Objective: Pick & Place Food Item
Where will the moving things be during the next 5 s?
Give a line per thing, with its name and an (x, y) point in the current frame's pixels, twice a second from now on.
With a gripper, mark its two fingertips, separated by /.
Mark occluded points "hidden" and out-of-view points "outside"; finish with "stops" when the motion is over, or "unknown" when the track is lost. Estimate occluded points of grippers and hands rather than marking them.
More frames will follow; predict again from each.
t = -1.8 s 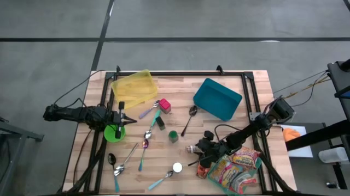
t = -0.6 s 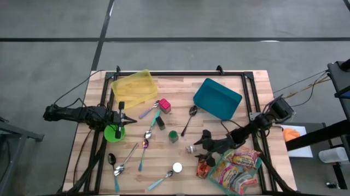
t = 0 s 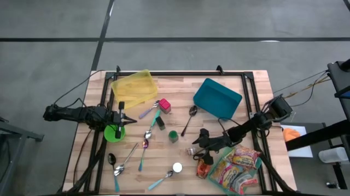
clear spice jar with silver lid: (193, 151) (193, 151) (192, 152) (192, 152) (192, 152) (192, 152) (195, 148) (203, 138) (213, 122) (217, 112) hidden
robot's right gripper: (193, 155)/(192, 144) (193, 156)/(192, 145) (193, 154)/(192, 148) (193, 154)/(192, 148) (193, 154)/(192, 149) (193, 154)/(192, 149) (195, 152)/(195, 147) (203, 141)/(203, 136) (213, 125)/(214, 121) (221, 108)/(223, 104) (229, 107)/(233, 103)

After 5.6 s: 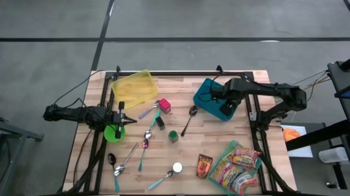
robot's right gripper: (233, 104)/(236, 100) (234, 99)/(237, 96) (236, 101)/(239, 98) (236, 101)/(239, 97) (234, 101)/(236, 97) (232, 101)/(236, 96) (231, 101)/(236, 95) (230, 97)/(235, 92) (216, 97)/(221, 91) (202, 108)/(205, 101) (192, 124)/(196, 113)

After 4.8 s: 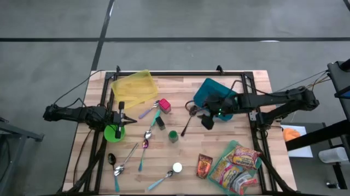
robot's right gripper: (197, 117)/(201, 107) (182, 133)/(185, 120) (170, 140)/(173, 126) (170, 134)/(175, 122) (171, 138)/(175, 125) (168, 138)/(172, 125) (170, 139)/(174, 127) (169, 139)/(174, 127) stops

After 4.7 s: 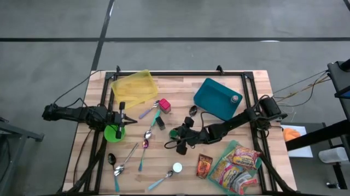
green-lidded spice jar: (174, 136) (174, 136) (177, 131) (189, 117) (208, 100) (218, 101) (227, 102) (229, 105) stops
robot's right gripper: (170, 137)/(173, 130) (170, 137)/(173, 129) (173, 132)/(176, 125) (186, 117)/(190, 111) (205, 100)/(211, 95) (219, 95)/(225, 92) (224, 98)/(230, 97) (225, 101)/(231, 100) (225, 103)/(231, 101) stops

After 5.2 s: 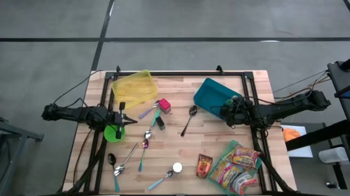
robot's right gripper: (222, 104)/(233, 101) (220, 102)/(230, 98) (215, 100)/(226, 95) (207, 104)/(215, 97) (203, 109)/(209, 99) (192, 120)/(195, 108) (179, 129)/(179, 115) (168, 136)/(167, 123) (167, 140)/(165, 127) (164, 128)/(166, 115) (160, 112)/(166, 102)

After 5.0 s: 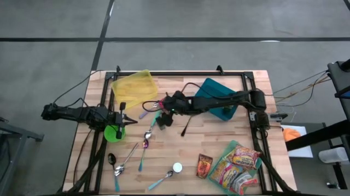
robot's right gripper: (160, 112)/(166, 102) (158, 103)/(165, 94) (159, 104)/(166, 94) (160, 107)/(167, 98) (161, 108)/(168, 99) (162, 107)/(166, 102) (163, 107)/(167, 102) (163, 107)/(167, 102) (163, 105)/(167, 100) (171, 101)/(175, 95) (190, 94)/(196, 89)

